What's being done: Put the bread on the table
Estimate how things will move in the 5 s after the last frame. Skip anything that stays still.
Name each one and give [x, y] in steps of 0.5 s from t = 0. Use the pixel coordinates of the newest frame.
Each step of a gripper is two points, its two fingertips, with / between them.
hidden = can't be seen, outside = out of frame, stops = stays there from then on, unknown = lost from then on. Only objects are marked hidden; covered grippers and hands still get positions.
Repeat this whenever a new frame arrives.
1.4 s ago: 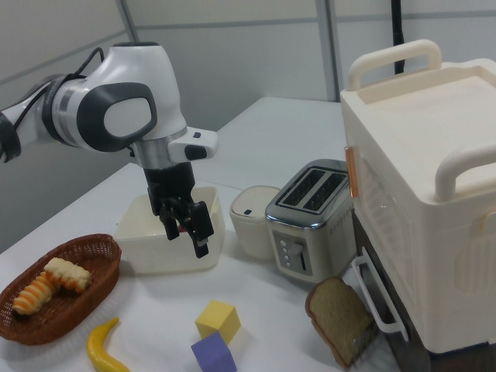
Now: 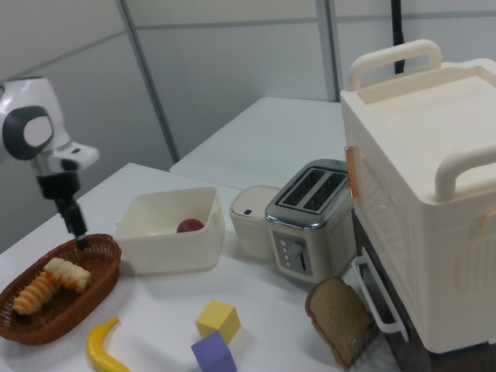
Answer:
pale rectangular bread pastry: [68, 274] [69, 274] [69, 273] [69, 274] [65, 277] [61, 280] [57, 284] [54, 289] stops
gripper: [87, 246]/[76, 232] [63, 277]/[66, 258] [72, 289]/[76, 273] [91, 258]/[91, 257] [79, 274]/[81, 258] [71, 292]/[75, 275] [72, 249]/[72, 249] [91, 247]/[88, 237] [70, 276]/[69, 258] [59, 299]/[59, 284] [59, 295]/[58, 289]

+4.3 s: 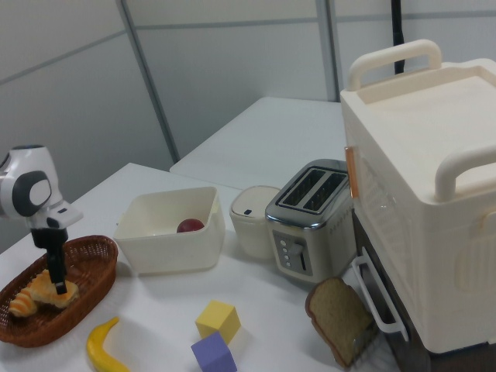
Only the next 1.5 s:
pale rectangular bread pastry: [53, 291] [53, 290] [68, 285] [111, 274]
gripper: [62, 293]/[63, 276] [61, 299]/[60, 287] [54, 273]/[54, 270] [116, 268]/[114, 265]

